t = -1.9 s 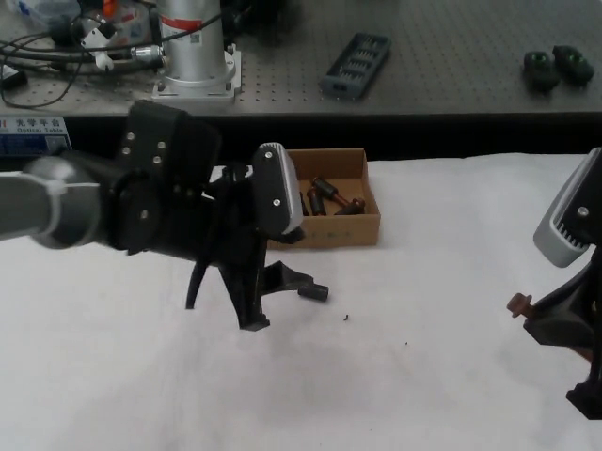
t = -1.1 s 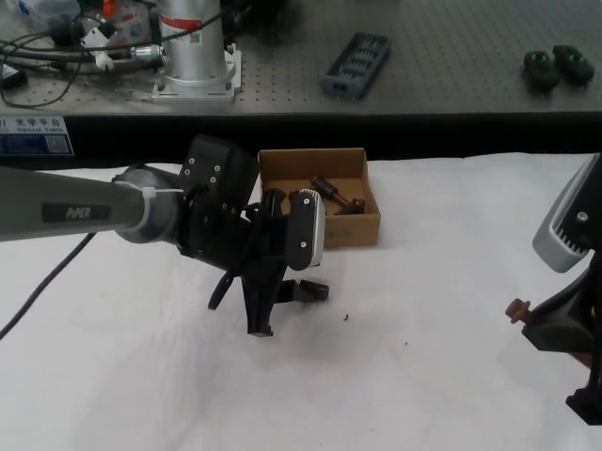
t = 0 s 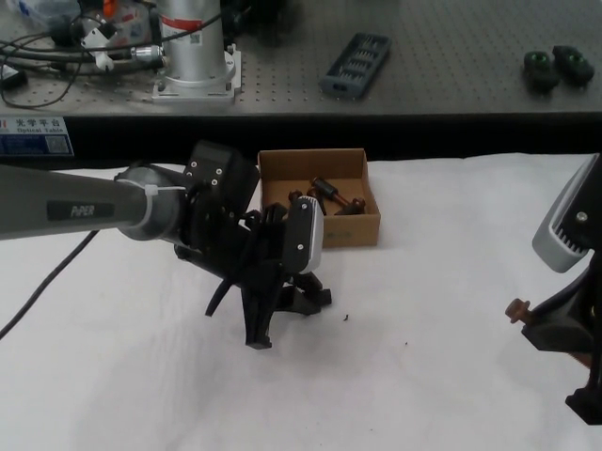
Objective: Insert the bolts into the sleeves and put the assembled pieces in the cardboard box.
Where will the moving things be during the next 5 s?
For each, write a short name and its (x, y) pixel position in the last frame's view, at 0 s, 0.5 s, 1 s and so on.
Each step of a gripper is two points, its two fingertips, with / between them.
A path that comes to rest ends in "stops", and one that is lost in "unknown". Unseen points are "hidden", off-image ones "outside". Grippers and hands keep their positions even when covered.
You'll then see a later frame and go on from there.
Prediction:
black cylindrical sleeve: (317, 298) (309, 298) (291, 299) (239, 300) (202, 285) (209, 234) (207, 228) (211, 227) (213, 216) (219, 199) (225, 186)
copper-coloured bolt: (552, 336) (550, 330) (517, 300) (387, 238) (256, 177) (219, 152) (216, 154) (228, 147) (233, 141) (235, 127) (236, 115)
left gripper: (319, 309)/(320, 287) (311, 307)/(309, 289) (292, 308)/(287, 292) (238, 311)/(236, 295) (203, 300)/(200, 281) (212, 248)/(207, 230) (210, 241)/(206, 225) (213, 241)/(209, 225) (215, 232)/(211, 214) (224, 213)/(219, 197) (231, 200)/(224, 184)
right gripper: (524, 331)/(530, 315) (521, 325)/(527, 309) (492, 295)/(500, 279) (369, 230)/(378, 217) (240, 163)/(252, 153) (199, 137)/(214, 129) (197, 139)/(212, 130) (209, 133)/(223, 124) (215, 127)/(229, 119) (217, 112)/(232, 104) (220, 99)/(235, 93)

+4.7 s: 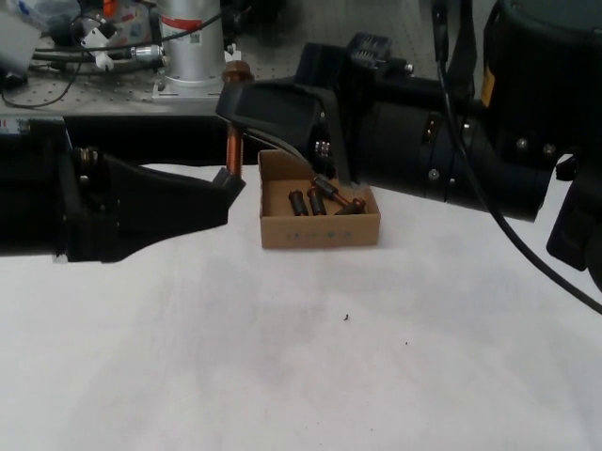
black cylindrical sleeve: (223, 192) (226, 182) (229, 172) (229, 141) (233, 123) (231, 112) (221, 89) (269, 111) (305, 130) (303, 176) (303, 185)
copper-coloured bolt: (235, 121) (237, 111) (239, 101) (237, 85) (235, 108) (227, 127) (215, 110) (264, 123) (303, 136) (304, 183) (305, 193)
left gripper: (228, 206)/(222, 190) (233, 195)/(226, 180) (239, 185)/(230, 169) (239, 155)/(230, 140) (238, 151)/(231, 133) (235, 147)/(227, 127) (230, 105)/(220, 90) (273, 122)/(267, 109) (311, 133)/(304, 122) (310, 164)/(298, 148) (286, 167)/(288, 140)
right gripper: (218, 104)/(233, 98) (220, 95)/(236, 89) (222, 86)/(238, 81) (219, 71)/(237, 67) (208, 93)/(244, 83) (211, 148)/(261, 134) (264, 211)/(283, 206) (413, 247)/(420, 238) (466, 251)/(473, 241) (479, 245)/(486, 235) (506, 264)/(512, 253)

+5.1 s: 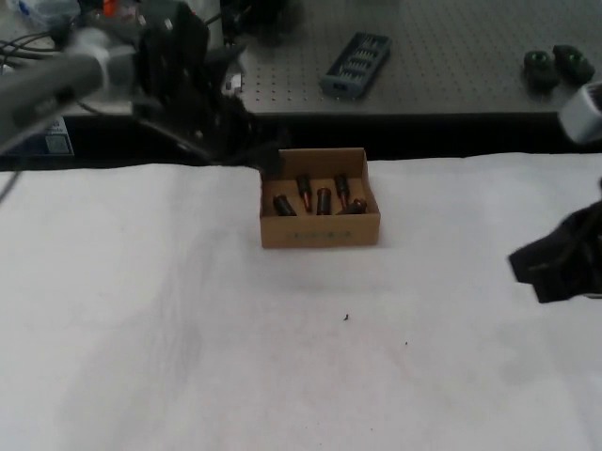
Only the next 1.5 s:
left gripper: (280, 166)/(286, 137) (221, 225)/(225, 208) outside outside
right gripper: (513, 269)/(518, 257) (558, 356)/(562, 345) outside outside

